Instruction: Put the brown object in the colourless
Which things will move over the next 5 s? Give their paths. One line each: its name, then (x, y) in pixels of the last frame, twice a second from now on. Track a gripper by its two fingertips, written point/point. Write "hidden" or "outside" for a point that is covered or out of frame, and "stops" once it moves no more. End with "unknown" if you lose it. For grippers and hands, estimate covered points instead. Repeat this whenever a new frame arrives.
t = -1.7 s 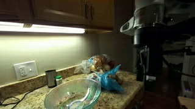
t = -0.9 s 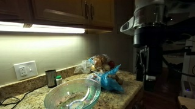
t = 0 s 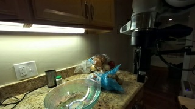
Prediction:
black robot gripper: (141, 82)/(136, 74) (132, 77)/(133, 71) (128, 75)/(130, 69) (125, 73)/(126, 68) (122, 72)/(123, 67) (118, 71)/(120, 67) (115, 71)/(119, 67) (115, 72)/(120, 68) (115, 73)/(120, 69) (116, 73)/(121, 70) (115, 75)/(120, 71)

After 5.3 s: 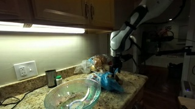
brown potato: (113, 78) (113, 78) (113, 78) (113, 78) (113, 78) (113, 77) (112, 75) (111, 73) (108, 69) (102, 69) (96, 72)
black robot gripper: (113, 77)/(119, 73) (112, 78)/(118, 74) (113, 78)/(117, 75) (113, 79)/(118, 75) (114, 79)/(117, 77) (113, 79)/(116, 77) (113, 77)/(115, 75) (113, 75)/(114, 72) (110, 71)/(112, 69) (104, 71)/(106, 69) (98, 75)/(99, 72)

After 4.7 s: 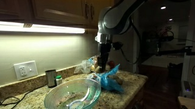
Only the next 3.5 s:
brown potato: (99, 70) (93, 74) (90, 80) (88, 83) (83, 96) (79, 103) (78, 98) (78, 97)
black robot gripper: (101, 72)/(102, 70) (95, 77)/(96, 74) (92, 82)/(94, 79) (90, 85)/(92, 82) (87, 86)/(89, 81) (86, 86)/(88, 79) (88, 84)/(89, 77) (88, 83)/(90, 76)

